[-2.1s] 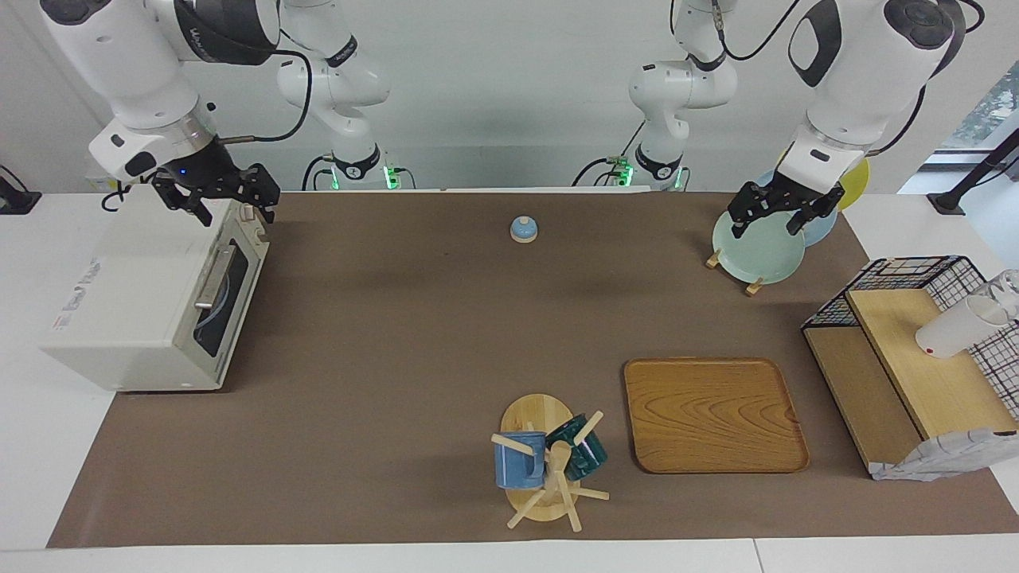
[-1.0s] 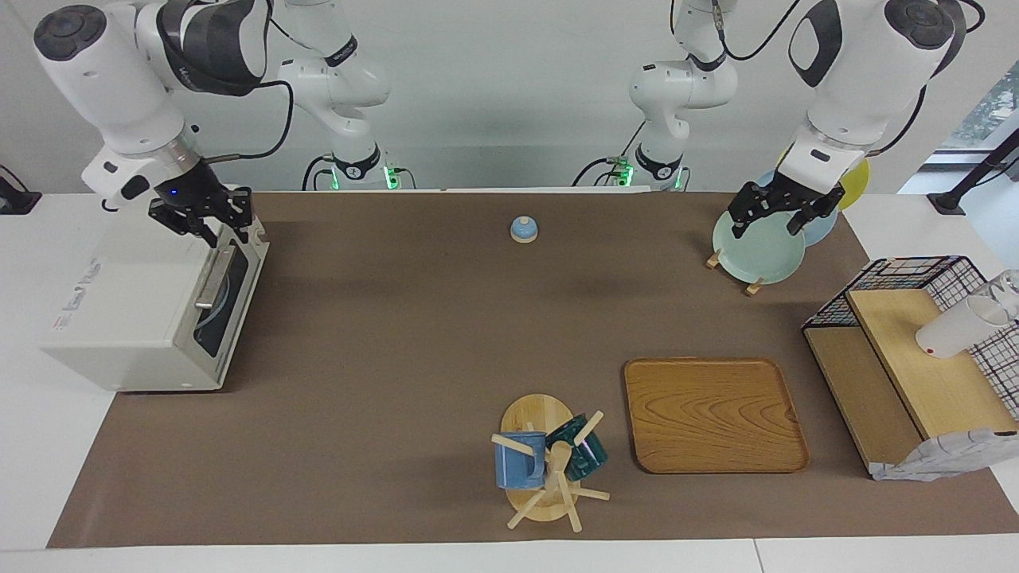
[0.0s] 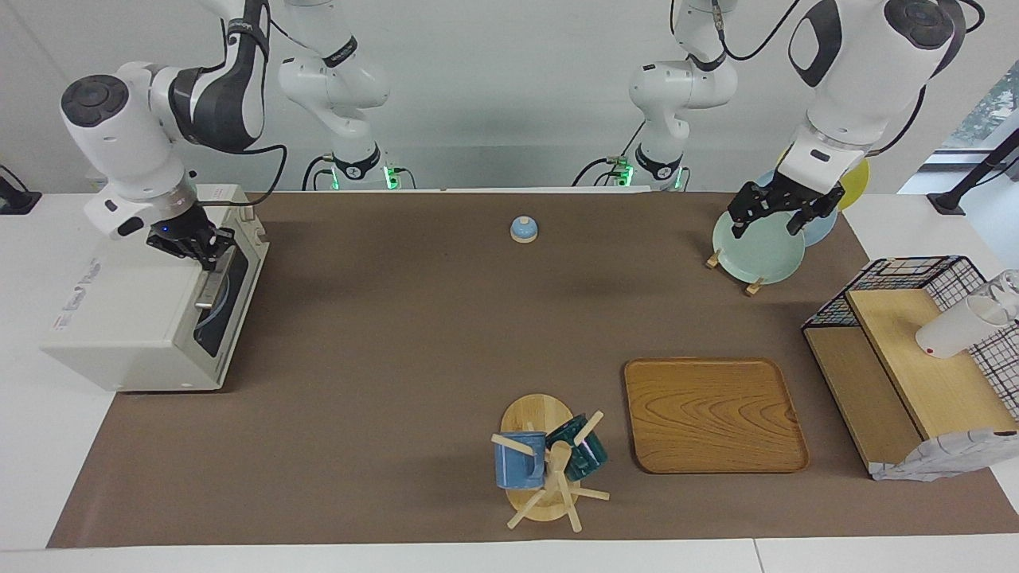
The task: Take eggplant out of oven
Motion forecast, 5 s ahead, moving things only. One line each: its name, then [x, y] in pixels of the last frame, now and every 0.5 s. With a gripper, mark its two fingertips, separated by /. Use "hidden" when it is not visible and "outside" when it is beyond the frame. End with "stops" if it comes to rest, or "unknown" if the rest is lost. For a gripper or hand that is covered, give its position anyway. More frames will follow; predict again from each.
toaster oven door: [228, 298] [228, 298] [239, 299] [256, 305] [271, 313] [278, 319] stops
light blue plate: [209, 298] [209, 298] [209, 298] [212, 298] [216, 298] [221, 300] [223, 301] stops
dark purple eggplant: hidden hidden [209, 293] [217, 293] [228, 293] [234, 295] stops
robot's left gripper: [741, 233]/[792, 229] [741, 233]/[792, 229] [741, 233]/[792, 229] [741, 233]/[792, 229] [741, 233]/[792, 229] [742, 233]/[793, 229] [743, 233]/[794, 229] [751, 234]/[801, 229] [752, 233]/[802, 228] [757, 236]/[807, 230] [763, 240]/[813, 234]
robot's right gripper: [209, 266]/[209, 266] [213, 270]/[214, 270] [257, 281]/[258, 280] [305, 312]/[306, 312] [319, 325]/[319, 325] [320, 327]/[321, 327] [321, 328]/[322, 328] [294, 311]/[314, 309] [257, 298]/[280, 296] [267, 303]/[287, 301] [266, 301]/[285, 298]

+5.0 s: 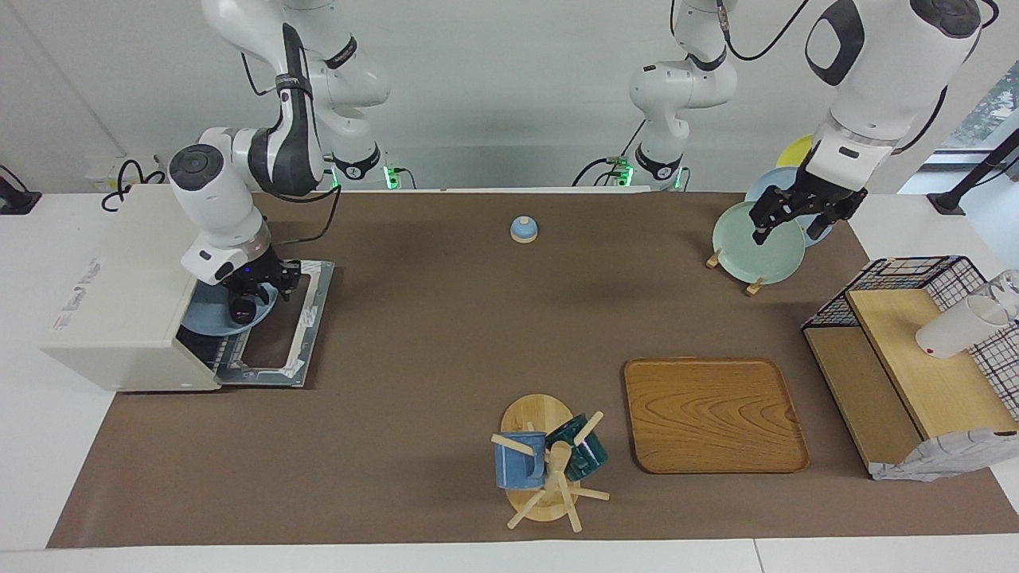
light blue plate: [229, 299] [226, 306] [234, 313] [300, 303] [402, 286] [471, 295] [517, 320] stops
dark purple eggplant: [239, 296] [233, 309] [238, 318] [304, 307] [405, 291] [473, 301] [519, 326] stops
robot's left gripper: [763, 240]/[813, 234] [766, 240]/[816, 233] [777, 240]/[825, 231] [780, 240]/[827, 230] [786, 241]/[832, 231] [784, 244]/[831, 233] [782, 246]/[828, 235] [752, 253]/[796, 241] [637, 290]/[671, 269] [538, 320]/[563, 291] [525, 347]/[540, 314]
robot's right gripper: [266, 301]/[285, 298] [273, 300]/[275, 300] [274, 298]/[276, 297] [343, 282]/[345, 282] [449, 265]/[451, 265] [542, 288]/[543, 287] [558, 305]/[568, 302] [479, 299]/[495, 296] [372, 312]/[372, 312] [341, 321]/[341, 321] [330, 327]/[330, 327]

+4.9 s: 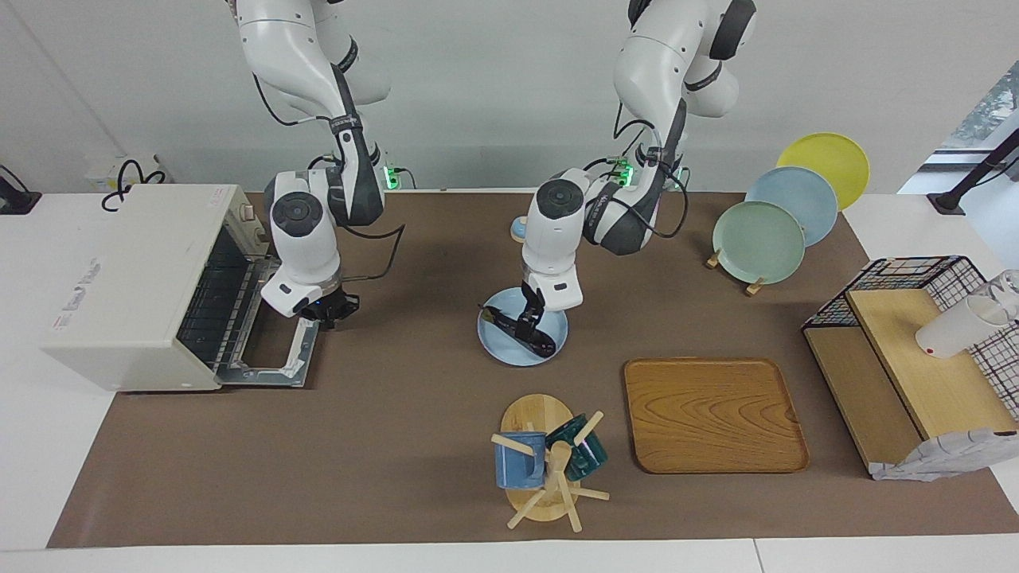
toaster oven door: [279, 322] [279, 322] [263, 309] [243, 301] [228, 298] stops
dark purple eggplant: [522, 333] [522, 333] [522, 333] [522, 333] [538, 334] [608, 343] [681, 363] [703, 389] [707, 396] stops
robot's left gripper: [527, 343]/[543, 311] [525, 350]/[539, 317] [528, 353]/[539, 319] [537, 354]/[544, 330] [542, 355]/[547, 338] [628, 367]/[638, 351] [715, 393]/[732, 383] [710, 417]/[730, 413] [708, 417]/[731, 414] [700, 409]/[744, 403] [744, 317]/[793, 309]
robot's right gripper: [329, 326]/[329, 326] [323, 327]/[323, 327] [308, 310]/[308, 310] [249, 281]/[249, 281] [218, 263]/[219, 263] [212, 230]/[229, 227] [206, 228]/[261, 222] [197, 227]/[253, 221] [212, 230]/[267, 224] [208, 221]/[263, 214] [200, 219]/[256, 214]

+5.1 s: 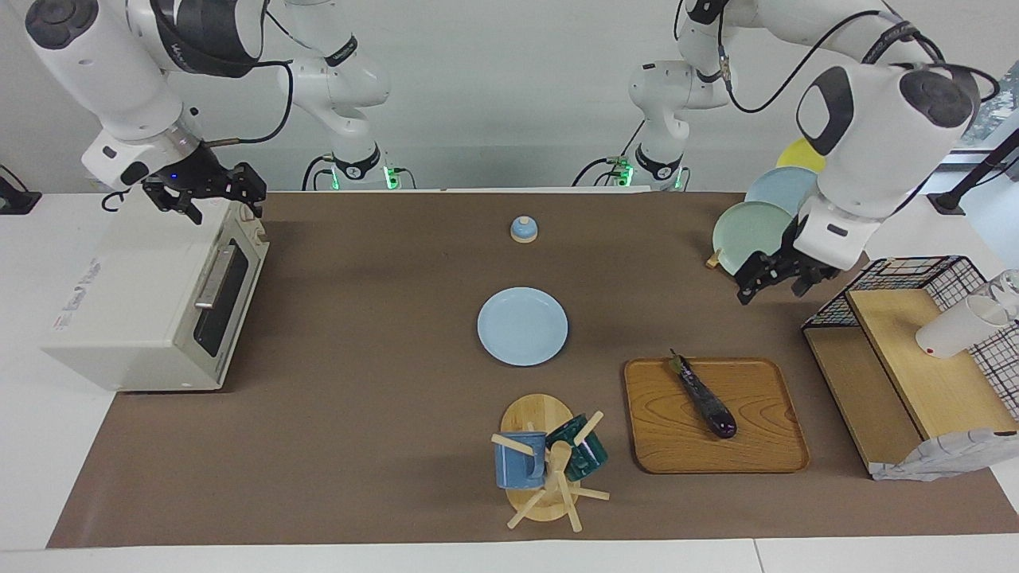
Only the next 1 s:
robot's left gripper: [747, 301]/[797, 292] [734, 228]/[783, 220] [730, 220]/[779, 212]

